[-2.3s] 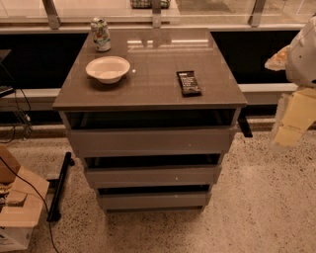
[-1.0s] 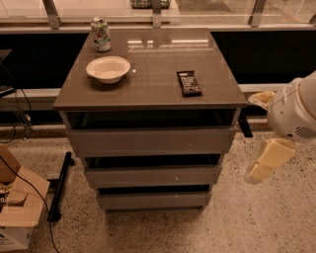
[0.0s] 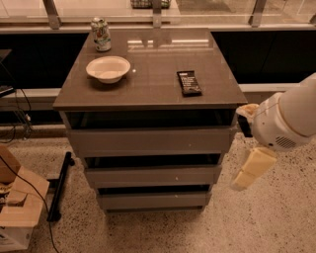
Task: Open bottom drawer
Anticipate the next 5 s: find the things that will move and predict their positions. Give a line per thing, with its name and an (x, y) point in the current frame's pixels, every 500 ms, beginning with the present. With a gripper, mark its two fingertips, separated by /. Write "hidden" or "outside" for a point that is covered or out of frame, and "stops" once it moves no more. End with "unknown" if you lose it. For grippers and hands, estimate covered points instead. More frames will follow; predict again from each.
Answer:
robot gripper with yellow fingers: (238, 111)/(236, 187) (224, 133)/(218, 201) (209, 149)/(201, 211) (203, 154)/(194, 213) (199, 162)/(188, 215) (196, 170)/(184, 217) (195, 180)/(183, 220) (193, 183)/(180, 223) (191, 186)/(175, 225) (191, 189)/(173, 225) (192, 193)/(172, 225)

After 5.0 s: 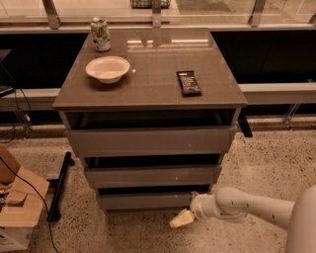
grey drawer: (154, 199) (154, 199) (154, 199) (154, 199) (154, 199) (154, 199) (153, 201) (152, 205) stops
robot gripper with yellow fingers: (192, 193)/(172, 225) (191, 192)/(171, 223) (194, 191)/(170, 217) (191, 187)/(168, 213) (189, 186)/(168, 209) (187, 187)/(168, 206) (180, 195)/(172, 203) (180, 201)/(175, 209) (180, 207)/(175, 215) (182, 204)/(169, 223) (187, 200)/(166, 228)

